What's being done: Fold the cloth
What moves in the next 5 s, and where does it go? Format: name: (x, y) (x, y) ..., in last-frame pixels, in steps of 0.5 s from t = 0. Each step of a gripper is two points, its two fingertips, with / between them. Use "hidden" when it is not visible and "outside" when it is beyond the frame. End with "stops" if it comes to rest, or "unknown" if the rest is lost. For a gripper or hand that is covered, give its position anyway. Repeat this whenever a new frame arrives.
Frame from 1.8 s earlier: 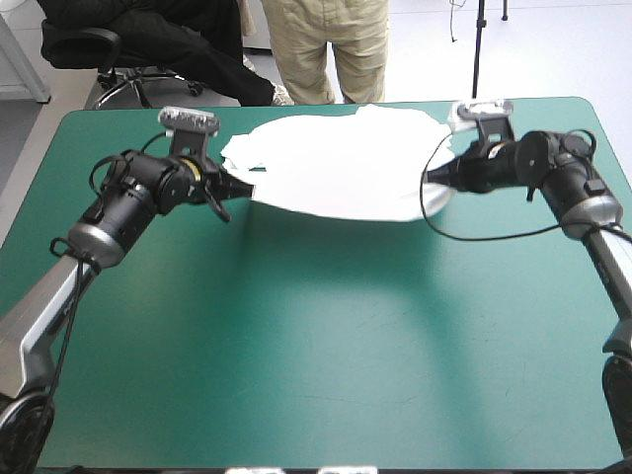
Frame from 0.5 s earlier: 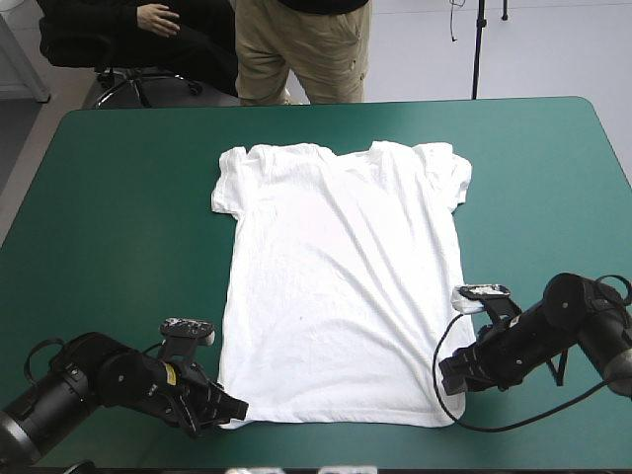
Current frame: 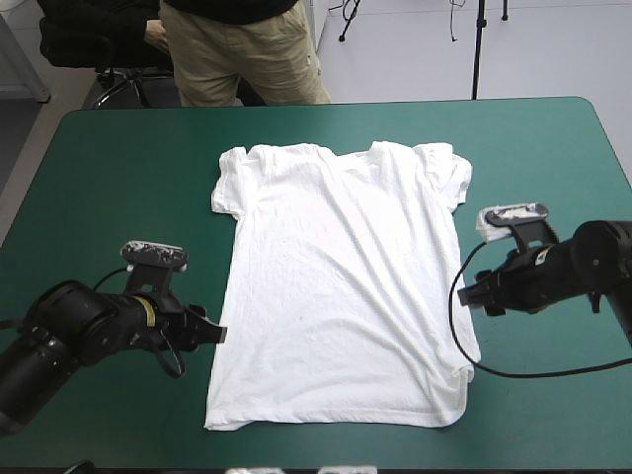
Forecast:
white T-shirt: (343, 285) (343, 285) (343, 285) (343, 285) (343, 285) (343, 285) (343, 282) (343, 277) (340, 243) (335, 193) (330, 144)
left gripper: (184, 322)/(213, 335) (183, 251)/(208, 256) (211, 244)/(235, 252) (228, 248)/(241, 254) (235, 253)/(239, 255) (236, 253)/(239, 255) (233, 242)/(236, 244) (228, 225)/(232, 227) (217, 181)/(221, 183) (202, 121)/(206, 123) (188, 62)/(192, 65)
right gripper: (469, 306)/(495, 313) (474, 271)/(503, 280) (475, 270)/(505, 278) (473, 266)/(503, 274) (461, 249)/(486, 254) (448, 245)/(474, 243) (445, 236)/(466, 233) (445, 216)/(454, 214) (451, 175)/(455, 174) (460, 123)/(463, 121) (468, 72)/(472, 70)

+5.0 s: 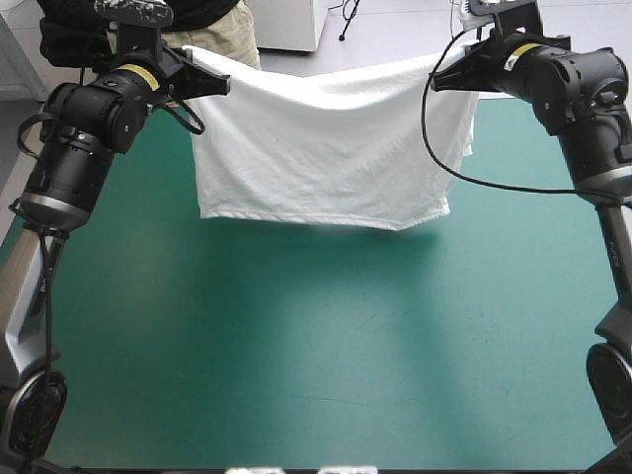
white T-shirt: (330, 144) (337, 149) (330, 203) (330, 244) (331, 273) (331, 273) (331, 273) (330, 273) (330, 272) (338, 272) (338, 272)
left gripper: (188, 61)/(192, 64) (206, 95)/(210, 98) (215, 230)/(218, 233) (210, 305)/(214, 308) (199, 346)/(209, 350) (175, 303)/(202, 309) (172, 263)/(198, 267) (186, 263)/(204, 265) (197, 249)/(201, 251) (263, 236)/(267, 238) (259, 228)/(270, 232)
right gripper: (468, 71)/(472, 69) (452, 119)/(456, 117) (445, 231)/(449, 229) (446, 297)/(450, 295) (446, 333)/(455, 332) (445, 299)/(471, 303) (451, 278)/(479, 284) (452, 279)/(480, 286) (454, 282)/(481, 288) (455, 283)/(482, 290) (460, 280)/(484, 287)

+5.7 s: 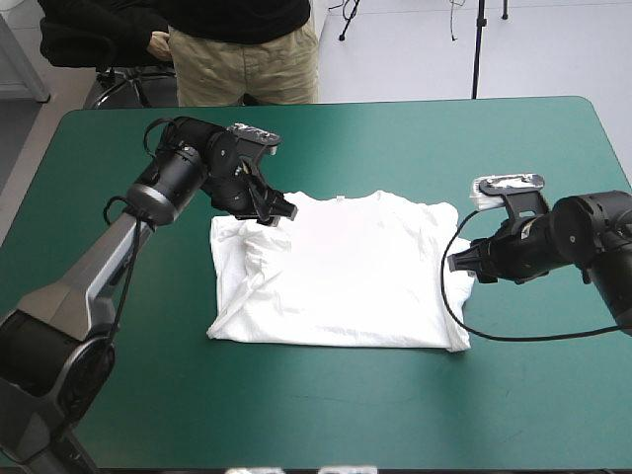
left gripper: (255, 216)/(275, 225) (217, 249)/(240, 258) (202, 262)/(226, 271) (202, 262)/(226, 271) (202, 262)/(226, 271) (203, 262)/(226, 270) (203, 262)/(228, 270) (198, 289)/(224, 296) (202, 318)/(229, 323) (219, 330)/(239, 334) (232, 334)/(237, 336)
right gripper: (466, 276)/(488, 281) (475, 261)/(504, 261) (472, 262)/(502, 261) (473, 267)/(486, 266) (457, 245)/(462, 244) (425, 225)/(434, 223) (385, 252)/(409, 246) (393, 239)/(420, 238) (410, 222)/(436, 226) (410, 222)/(436, 226) (418, 239)/(441, 242)

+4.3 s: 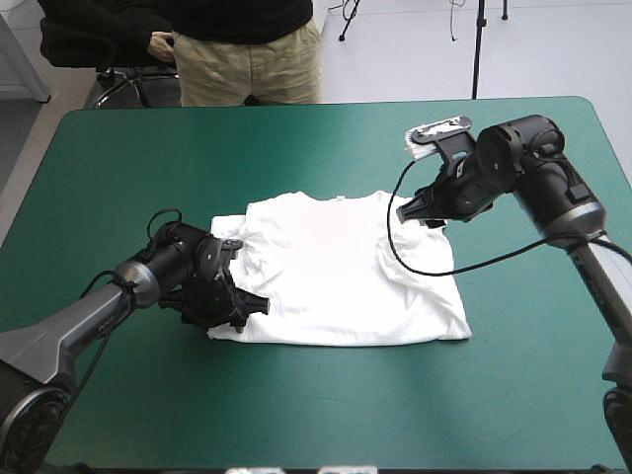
white T-shirt: (336, 271) (336, 271) (336, 271) (336, 271) (335, 271) (333, 253) (330, 232) (330, 227) stops
left gripper: (213, 328)/(240, 333) (232, 334)/(237, 336) (232, 334)/(237, 336) (232, 334)/(237, 336) (227, 332)/(232, 335) (217, 291)/(222, 294) (219, 239)/(223, 241) (231, 207)/(242, 209) (247, 208)/(266, 211) (311, 226)/(318, 228) (333, 234)/(336, 236)
right gripper: (410, 222)/(436, 226) (410, 220)/(436, 225) (434, 281)/(458, 280) (448, 327)/(476, 323) (453, 339)/(467, 337) (453, 297)/(457, 295) (445, 240)/(449, 239) (434, 211)/(448, 210) (432, 207)/(462, 205) (438, 202)/(465, 200) (440, 208)/(452, 212)

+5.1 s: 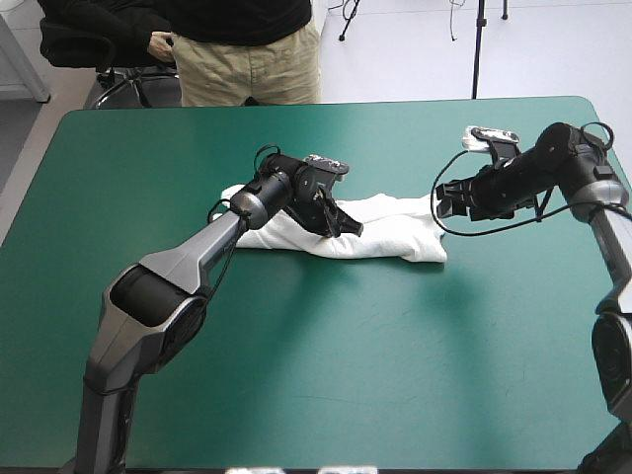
white T-shirt: (330, 227) (330, 227) (327, 227) (324, 216) (318, 213) (314, 212) (291, 214) (280, 217) stops
left gripper: (333, 235)/(337, 237) (333, 235)/(337, 237) (333, 235)/(337, 237) (333, 235)/(337, 237) (333, 235)/(337, 237) (250, 207)/(254, 209) (185, 270)/(188, 273) (181, 279)/(185, 282) (184, 280)/(188, 283) stops
right gripper: (439, 211)/(446, 217) (418, 231)/(447, 241) (405, 230)/(410, 234) (398, 200)/(402, 204) (381, 190)/(384, 194) (373, 186)/(376, 189) (317, 196)/(320, 200) (257, 207)/(261, 210) (294, 206)/(313, 204) (315, 217)/(343, 214) (316, 234)/(334, 233)

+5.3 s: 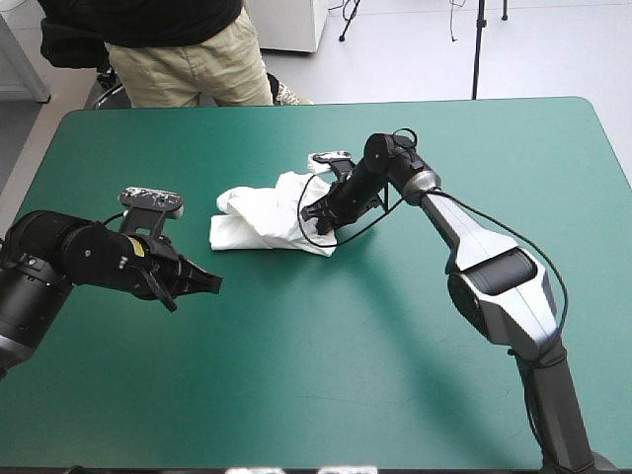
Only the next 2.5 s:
white T-shirt: (278, 216) (295, 209) (394, 208) (490, 221) (523, 231) (523, 232)
right gripper: (320, 232)/(325, 231) (338, 218)/(343, 217) (440, 225)/(445, 224) (538, 244)/(543, 243) (571, 255)/(585, 255) (566, 251)/(598, 254)

